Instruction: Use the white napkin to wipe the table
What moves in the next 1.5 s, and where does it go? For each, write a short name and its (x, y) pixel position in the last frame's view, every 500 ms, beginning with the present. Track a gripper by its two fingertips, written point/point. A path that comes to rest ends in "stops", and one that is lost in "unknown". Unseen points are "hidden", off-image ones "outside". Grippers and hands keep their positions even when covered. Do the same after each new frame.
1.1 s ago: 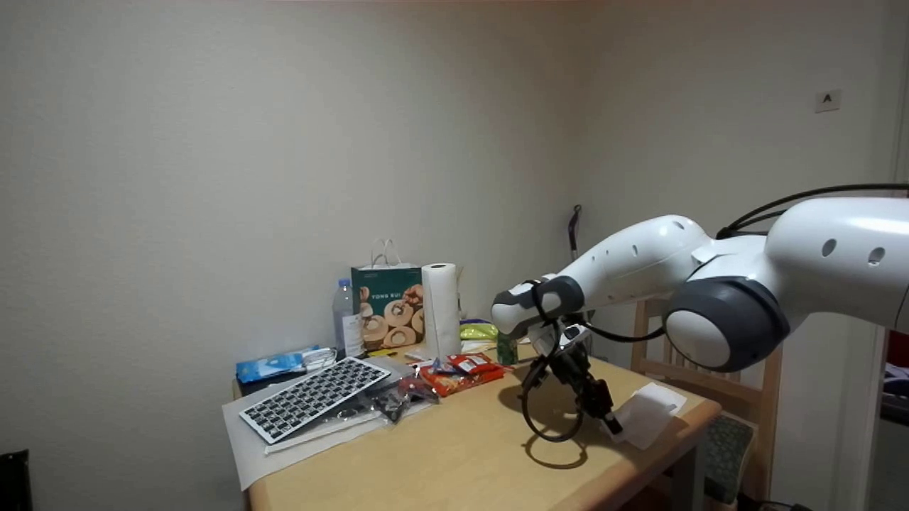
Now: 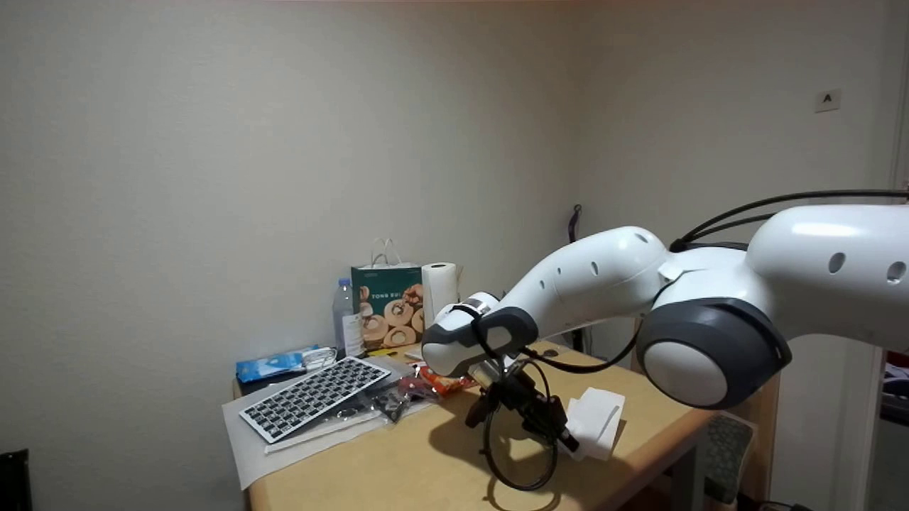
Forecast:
white napkin: (592, 423) (578, 426) (536, 427) (528, 424)
gripper: (576, 449)/(576, 449) (568, 450)/(567, 450) (536, 446)/(529, 450) (527, 418)/(505, 428)

